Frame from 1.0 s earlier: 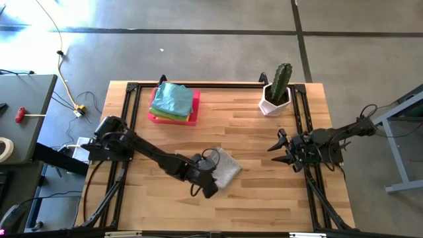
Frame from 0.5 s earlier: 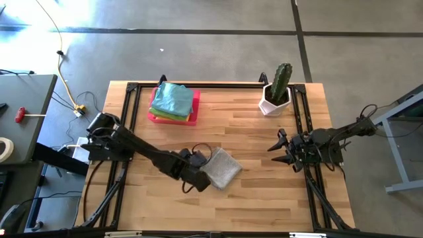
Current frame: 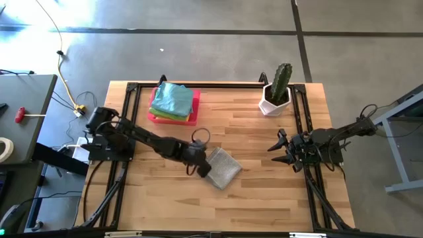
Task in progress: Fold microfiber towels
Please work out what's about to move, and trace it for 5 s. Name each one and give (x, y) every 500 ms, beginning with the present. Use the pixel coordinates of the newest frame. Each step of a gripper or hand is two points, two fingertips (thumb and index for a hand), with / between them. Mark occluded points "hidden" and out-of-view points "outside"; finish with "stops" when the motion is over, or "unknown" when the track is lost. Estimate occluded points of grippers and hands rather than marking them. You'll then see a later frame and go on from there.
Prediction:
gray folded microfiber towel: (220, 168) (220, 168) (223, 170) (227, 172) (230, 171) (217, 136) (193, 100) (177, 100) stops
human hand: outside outside outside outside outside outside outside outside (2, 229)/(9, 227) (4, 222)/(13, 222) (6, 214)/(17, 217)
robot's left gripper: (200, 158)/(207, 165) (207, 159)/(213, 164) (213, 165)/(219, 170) (216, 167)/(218, 169) (223, 168)/(223, 168) (217, 135)/(217, 136) (192, 95)/(192, 95) (167, 99)/(167, 100) (162, 101)/(165, 102) (158, 94)/(165, 99) (162, 104)/(168, 109)

